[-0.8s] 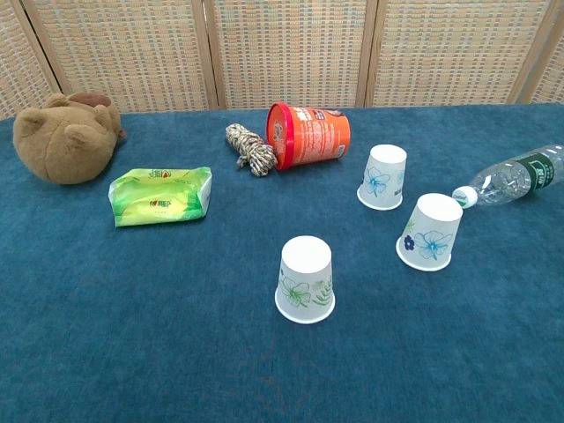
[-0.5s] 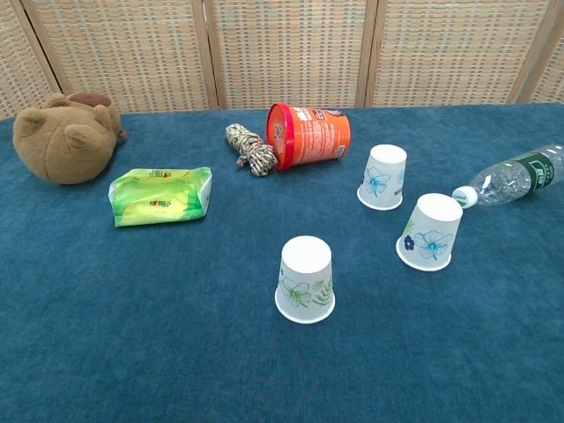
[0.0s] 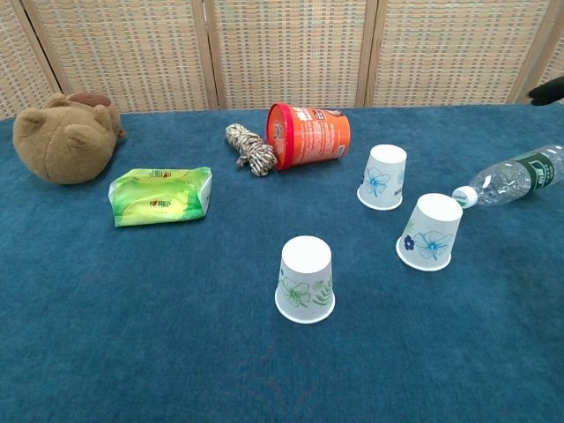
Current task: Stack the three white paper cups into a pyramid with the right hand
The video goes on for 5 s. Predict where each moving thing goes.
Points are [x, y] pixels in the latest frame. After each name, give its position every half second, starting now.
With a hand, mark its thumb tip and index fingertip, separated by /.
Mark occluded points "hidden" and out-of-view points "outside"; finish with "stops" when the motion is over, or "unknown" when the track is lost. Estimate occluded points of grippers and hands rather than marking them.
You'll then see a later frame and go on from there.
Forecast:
white paper cup with blue flowers: [429, 233] [429, 233] [429, 233] [440, 234] [434, 269] [402, 269] [383, 271] [371, 279] stops
right robot hand: [562, 176]/[529, 94] [471, 224]/[413, 144] [432, 239]/[399, 199] [443, 241]/[419, 212] [439, 280]/[410, 248] [405, 284]/[377, 252] [384, 286]/[359, 255] [388, 311]/[309, 212] [389, 251]/[313, 141] [389, 201]/[344, 121] [386, 175]/[363, 121]

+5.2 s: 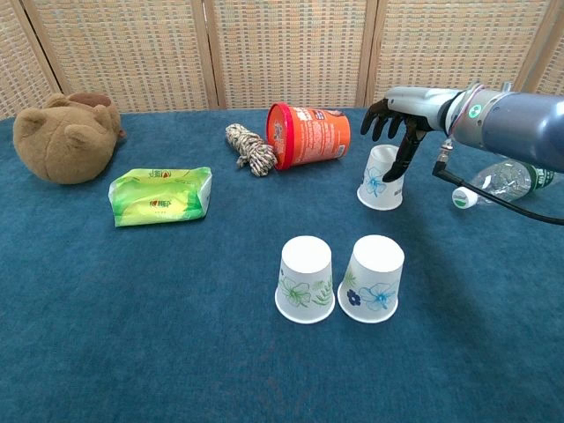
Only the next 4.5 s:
white paper cup with blue flowers: [382, 178] [382, 177] [377, 171] [365, 157] [380, 182] [370, 207] [352, 221] [350, 226] stops
right robot hand: [383, 180]/[362, 133] [378, 174]/[367, 145] [375, 167]/[362, 140] [370, 154]/[345, 120] [389, 183]/[355, 142] [380, 211]/[344, 167] [359, 228]/[325, 184] [356, 233]/[321, 192] [372, 249]/[291, 148] [427, 196]/[338, 63]

